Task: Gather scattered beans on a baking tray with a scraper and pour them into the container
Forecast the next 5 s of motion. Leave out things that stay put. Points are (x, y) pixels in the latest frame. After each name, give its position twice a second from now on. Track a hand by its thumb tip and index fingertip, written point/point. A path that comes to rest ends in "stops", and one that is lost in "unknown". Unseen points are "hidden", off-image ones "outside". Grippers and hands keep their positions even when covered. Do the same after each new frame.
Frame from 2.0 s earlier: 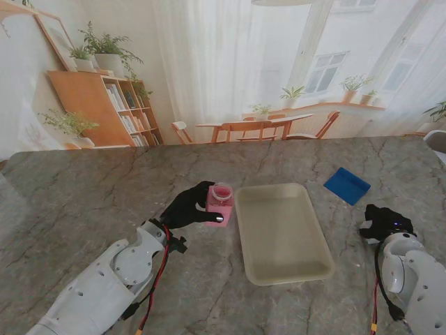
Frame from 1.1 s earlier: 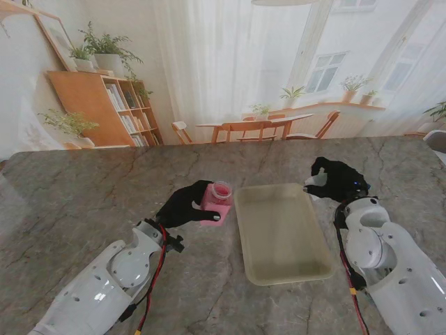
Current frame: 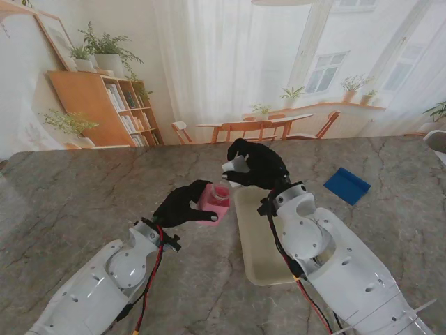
white square lid: (237, 171) (230, 179) (225, 186) (220, 187) (217, 188) (215, 188) (215, 187) (214, 186) stops
left robot hand: (217, 218)/(212, 183) (216, 218)/(211, 183) (215, 218)/(210, 183) (215, 218)/(208, 182) (213, 218)/(205, 182) (213, 216)/(204, 181) stops
right robot hand: (222, 176)/(229, 157) (217, 186)/(222, 166) (212, 195)/(215, 175) (209, 201)/(208, 182) (207, 203)/(201, 184) (201, 201)/(196, 180) (197, 193)/(192, 166) (209, 194)/(207, 156) (206, 200)/(204, 161) (199, 196)/(204, 173) (195, 189)/(206, 168)

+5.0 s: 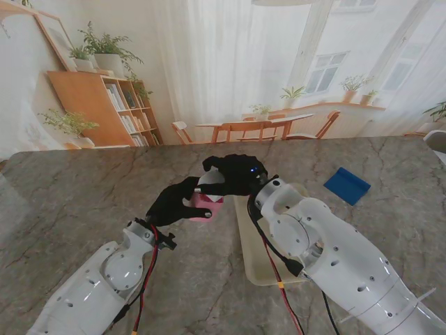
right robot hand: (195, 189)/(206, 168) (199, 187)/(207, 164) (216, 187)/(209, 153) (225, 196)/(201, 158) (221, 201)/(196, 165) (212, 201)/(196, 170) (205, 198)/(197, 169) (200, 190)/(198, 160) (208, 193)/(201, 154) (220, 198)/(198, 158) (221, 201)/(193, 167)

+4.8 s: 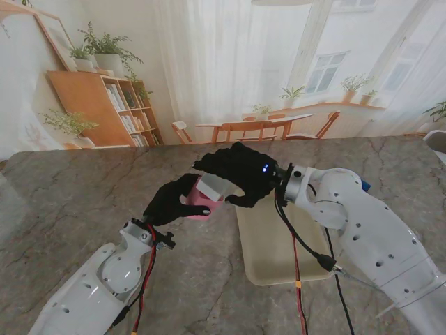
right robot hand: (225, 200)/(193, 165) (215, 201)/(194, 169) (204, 199)/(196, 170) (200, 191)/(197, 160) (211, 193)/(195, 154) (221, 202)/(194, 160) (216, 202)/(193, 167) (209, 202)/(193, 172) (203, 202)/(195, 173) (199, 199)/(196, 174) (195, 189)/(194, 166)

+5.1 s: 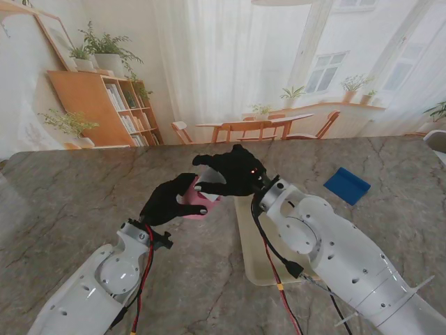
white square lid: (211, 184) (211, 184) (211, 184) (211, 185) (211, 185) (210, 184) (210, 184) (202, 176) (203, 175) (210, 184) (211, 189)
left robot hand: (206, 211)/(197, 174) (206, 211)/(197, 174) (206, 211)/(197, 174) (206, 211)/(196, 174) (206, 211)/(196, 174) (205, 211)/(196, 174) (205, 210)/(196, 174) (203, 202)/(189, 170) (206, 201)/(190, 173) (210, 208)/(197, 180) (210, 213)/(199, 184)
right robot hand: (195, 187)/(193, 163) (213, 196)/(196, 160) (223, 202)/(195, 162) (215, 199)/(190, 172) (208, 201)/(192, 173) (205, 200)/(191, 170) (206, 182)/(199, 145) (236, 164)/(243, 128) (258, 173)/(271, 144) (263, 184)/(276, 161) (263, 185)/(276, 163)

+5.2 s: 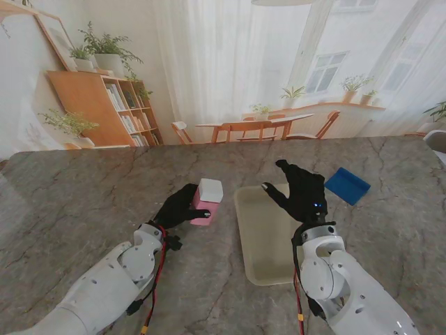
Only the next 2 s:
white square lid: (210, 191) (201, 195) stops
left robot hand: (210, 214)/(199, 186) (202, 219)/(192, 192) (193, 224)/(183, 191) (165, 201)/(148, 169) (162, 182)/(155, 160)
right robot hand: (263, 185)/(276, 163) (263, 185)/(276, 163) (265, 185)/(278, 165) (274, 186)/(286, 168) (279, 192)/(285, 181)

